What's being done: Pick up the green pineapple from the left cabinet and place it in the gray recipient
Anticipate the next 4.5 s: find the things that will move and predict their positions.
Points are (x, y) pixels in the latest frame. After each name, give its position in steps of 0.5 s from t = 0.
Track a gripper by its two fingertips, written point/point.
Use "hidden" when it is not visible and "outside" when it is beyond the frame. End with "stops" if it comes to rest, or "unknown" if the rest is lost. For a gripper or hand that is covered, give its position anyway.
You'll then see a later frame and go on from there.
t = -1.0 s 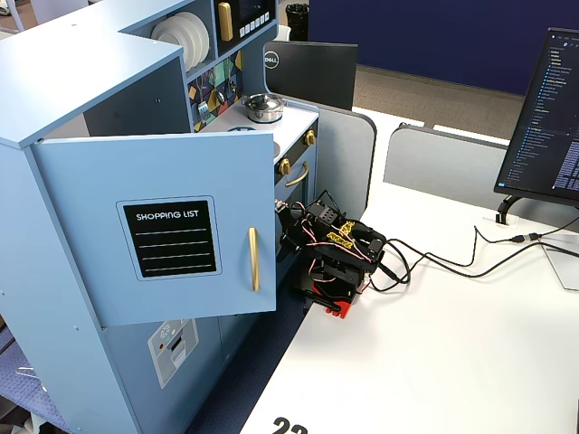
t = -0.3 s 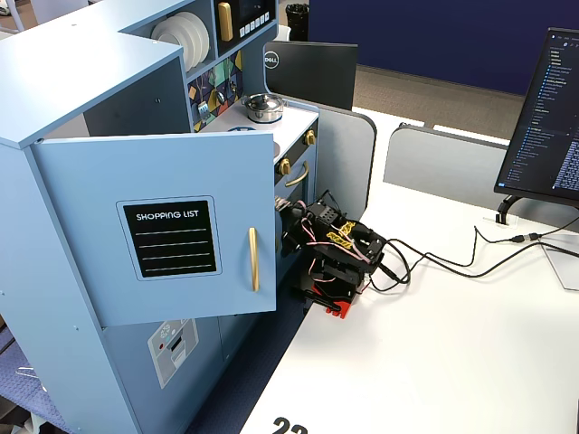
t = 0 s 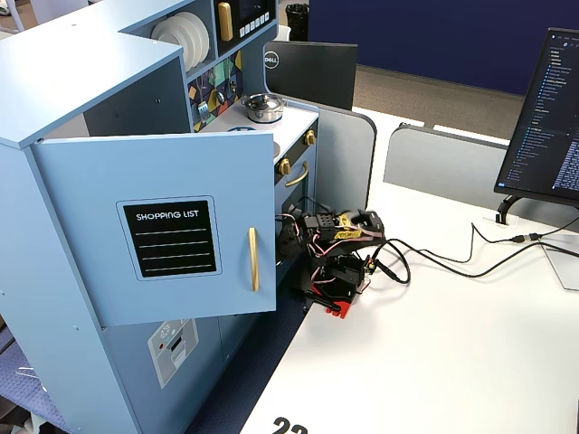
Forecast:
black robot gripper: (257, 269)/(252, 261) (224, 256)/(218, 236) (201, 249)/(198, 229) (212, 235)/(209, 218) (222, 222)/(220, 207) (225, 199)/(225, 187) (216, 163)/(221, 152) (227, 163)/(233, 150) (255, 222)/(256, 212) (273, 260)/(269, 256)

